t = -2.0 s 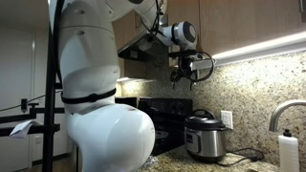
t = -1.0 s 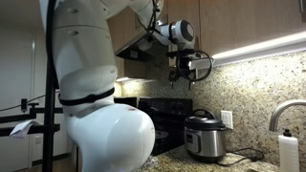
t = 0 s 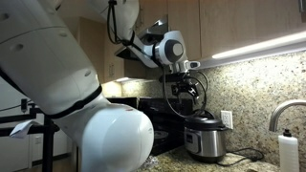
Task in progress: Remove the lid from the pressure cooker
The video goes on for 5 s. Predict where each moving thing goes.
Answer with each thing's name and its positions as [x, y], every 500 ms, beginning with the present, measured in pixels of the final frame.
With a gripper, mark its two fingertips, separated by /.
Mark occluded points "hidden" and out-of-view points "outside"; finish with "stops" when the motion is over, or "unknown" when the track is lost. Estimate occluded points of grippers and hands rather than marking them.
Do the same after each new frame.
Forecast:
gripper: [196, 104]/[181, 102] [197, 106]/[183, 104] [191, 112]/[180, 108] [187, 120]/[180, 112] [184, 113]/[180, 103] [184, 97]/[182, 86] [175, 108]/[177, 98] [178, 111]/[181, 100] [178, 111]/[181, 100] [180, 111]/[182, 100] [192, 109]/[194, 98]

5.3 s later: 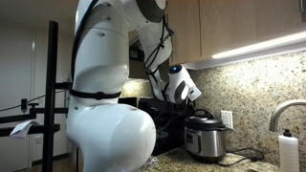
black pressure cooker lid: [204, 121] [204, 121] [204, 121] [204, 121] [204, 121] [204, 121] [204, 121] [204, 121] [202, 120] [197, 118] [195, 118]
steel pressure cooker: [205, 142] [205, 142] [205, 142] [205, 142] [205, 142] [205, 142] [205, 142] [205, 142] [203, 142] [199, 141] [197, 140]
gripper: [196, 109]/[197, 98] [203, 114]/[206, 102] [205, 114]/[206, 106] [205, 112]/[206, 110] [204, 112]/[205, 109] [202, 112]/[204, 103] [201, 112]/[202, 108] [201, 112]/[201, 109] [199, 112]/[199, 109] [191, 111]/[190, 108] [192, 110]/[192, 108]

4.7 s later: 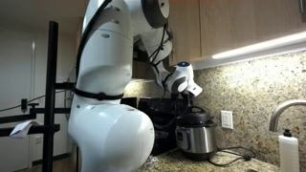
black pressure cooker lid: [195, 118] [196, 118] [197, 119] [198, 119] [204, 115] [209, 112] [208, 111] [204, 112] [199, 112] [186, 113] [173, 113]
gripper: [190, 110]/[189, 108] [193, 111]/[193, 109] [197, 110]/[197, 107] [198, 108]/[197, 105] [205, 104]/[205, 102] [204, 101]/[203, 98] [203, 103]/[202, 100] [200, 103]/[199, 100] [190, 104]/[189, 101] [180, 102]/[179, 99] [166, 106]/[166, 103]

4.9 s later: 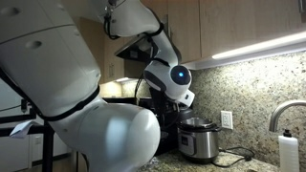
black pressure cooker lid: [175, 113] [169, 113] [163, 112] [161, 115] [159, 118] [155, 120] [154, 123] [154, 126] [153, 129] stops
gripper: [170, 105]/[169, 102] [162, 105]/[161, 102] [157, 105]/[156, 103] [155, 108]/[154, 105] [152, 110]/[151, 107] [148, 110]/[148, 108] [150, 111]/[150, 109] [152, 113]/[152, 111] [151, 118]/[150, 116] [153, 119]/[152, 117] [153, 120]/[153, 118]

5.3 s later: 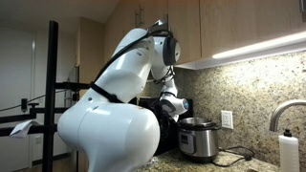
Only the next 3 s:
gripper: [153, 120]/[153, 118] [154, 122]/[153, 115] [157, 120]/[154, 110] [159, 117]/[158, 106] [165, 119]/[163, 107] [171, 123]/[167, 111] [179, 132]/[173, 123]

